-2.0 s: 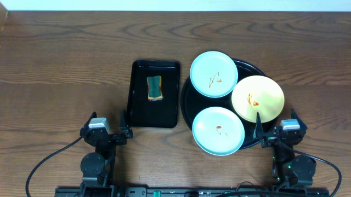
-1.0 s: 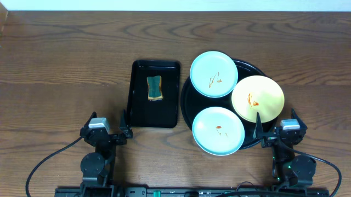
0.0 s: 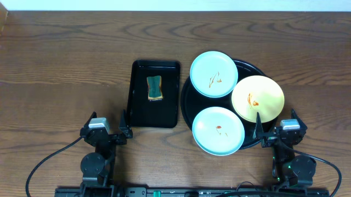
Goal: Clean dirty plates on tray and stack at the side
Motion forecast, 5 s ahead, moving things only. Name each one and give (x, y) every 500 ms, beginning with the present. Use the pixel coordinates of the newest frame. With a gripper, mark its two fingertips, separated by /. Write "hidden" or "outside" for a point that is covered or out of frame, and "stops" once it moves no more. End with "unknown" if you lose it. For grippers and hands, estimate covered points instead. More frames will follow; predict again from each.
robot's left gripper: (95, 114)/(122, 111) (95, 114)/(122, 111) (96, 115)/(122, 111) (96, 111)/(122, 107) (94, 103)/(122, 99) (102, 105)/(129, 101) (116, 83)/(140, 80) (140, 83)/(160, 83) (146, 86)/(158, 87) (151, 88)/(152, 88) (148, 81)/(149, 81)
robot's right gripper: (258, 113)/(290, 110) (258, 113)/(290, 110) (258, 113)/(290, 110) (259, 114)/(289, 113) (261, 105)/(291, 106) (251, 105)/(279, 105) (245, 120)/(262, 121) (241, 126)/(256, 128) stops

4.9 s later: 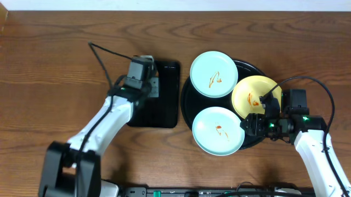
green and yellow sponge: hidden (152, 97) (164, 94) (165, 89) (164, 92) (162, 95) (162, 94) (165, 93) (176, 95) (211, 103) (231, 119)
robot's left gripper: (148, 82)/(150, 82) (149, 95)/(150, 95) (163, 92)/(163, 93) (162, 88)/(163, 88) (160, 94)/(161, 94) (160, 94)/(161, 94) (160, 93)/(161, 93) (165, 92)/(165, 92) (167, 90)/(168, 90) (210, 93)/(210, 93) (233, 122)/(234, 122)
robot's right gripper: (241, 124)/(255, 127) (241, 124)/(255, 127) (241, 125)/(255, 127) (241, 125)/(255, 128) (241, 132)/(250, 133) (240, 133)/(243, 134) (241, 133)/(241, 133) (242, 126)/(242, 126) (243, 126)/(243, 126) stops

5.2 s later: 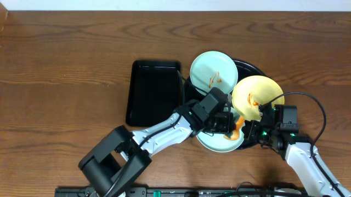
green and yellow sponge: (234, 128) (230, 128) (216, 113) (225, 123) (232, 132) (227, 126) (209, 111) (199, 99) (165, 89) (151, 86) (149, 85)
light blue plate: (220, 127) (220, 129) (219, 129) (219, 129) (219, 129) (219, 129) (219, 129) (219, 129) (223, 127) (228, 114) (239, 101)
robot's left gripper: (234, 127)/(235, 127) (229, 127)/(230, 127) (208, 115)/(208, 114) (225, 121)/(225, 121) (236, 135)/(237, 136) (224, 125)/(225, 125) (204, 111)/(205, 111) (199, 95)/(200, 95) (157, 85)/(158, 85) (145, 84)/(146, 83) (145, 84)/(146, 83)
robot's right gripper: (243, 129)/(243, 129) (243, 131)/(243, 131) (243, 131)/(243, 131) (243, 132)/(243, 132) (243, 132)/(243, 132) (243, 132)/(243, 132) (242, 132)/(242, 132) (243, 131)/(243, 131) (248, 126)/(248, 126) (253, 109)/(253, 109) (255, 87)/(255, 87)

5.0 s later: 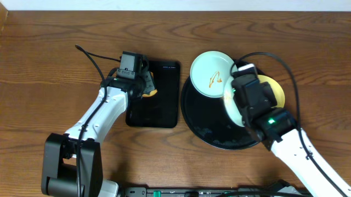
light blue plate: (240, 100) (247, 117) (241, 121) (241, 121) (241, 121) (240, 121) (236, 114) (230, 103) (225, 97) (230, 93) (252, 83)
robot's right gripper: (255, 86)/(255, 86) (249, 81)/(249, 81) (252, 102)/(266, 102) (258, 117)/(270, 120) (259, 115)/(270, 118) (260, 114)/(268, 117) (260, 120)/(260, 120) (250, 109)/(250, 109) (256, 92)/(256, 92) (243, 85)/(243, 85) (261, 82)/(261, 82)

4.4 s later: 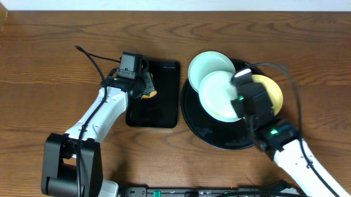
green and yellow sponge: (149, 86) (149, 86) (149, 86) (149, 87) (149, 88) (149, 88) (149, 86) (153, 83) (163, 79) (184, 80) (205, 93)
light blue plate: (224, 96) (246, 86) (269, 75) (310, 85) (316, 94) (310, 97) stops
light blue plate: (212, 74) (212, 74) (212, 74) (212, 74) (212, 74) (212, 74) (212, 74) (209, 77) (203, 85) (198, 93) (196, 98)
robot's left gripper: (145, 85)/(146, 85) (145, 85)/(146, 85) (145, 85)/(146, 85) (145, 85)/(146, 85) (144, 86)/(145, 86) (144, 86)/(145, 86) (144, 86)/(145, 86) (147, 79)/(148, 79) (159, 78)/(160, 78) (182, 77)/(183, 77) (202, 94)/(203, 94)
robot's right gripper: (246, 87)/(246, 87) (254, 82)/(254, 82) (289, 80)/(289, 80) (336, 103)/(336, 103) (334, 106)/(336, 110) (278, 89)/(287, 93) (245, 67)/(257, 66) (234, 67)/(240, 67) (225, 76)/(225, 76) (215, 90)/(215, 90) (215, 93)/(215, 93)

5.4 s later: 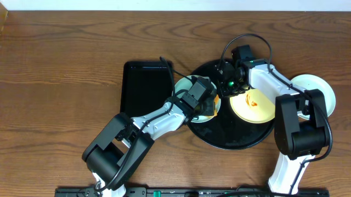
green and yellow sponge: (212, 106) (197, 96) (197, 90) (191, 88) (184, 87) (167, 84) (148, 82) (149, 86) stops
light blue plate: (197, 99) (196, 96) (197, 98) (197, 98) (197, 98) (204, 91) (229, 70) (241, 63) (248, 59) (279, 68) (313, 78)
robot's left gripper: (208, 104)/(209, 104) (192, 94)/(193, 94) (194, 88)/(195, 88) (204, 106)/(205, 106) (187, 94)/(188, 94) (156, 83)/(157, 83) (142, 80)/(143, 79) (144, 85)/(145, 85) stops
robot's right gripper: (217, 94)/(217, 94) (217, 94)/(217, 94) (218, 94)/(218, 94) (218, 94)/(218, 94) (218, 94)/(218, 94) (222, 87)/(222, 87) (257, 60)/(257, 60) (272, 52)/(272, 52) (274, 51)/(274, 51) (307, 60)/(307, 60) outside

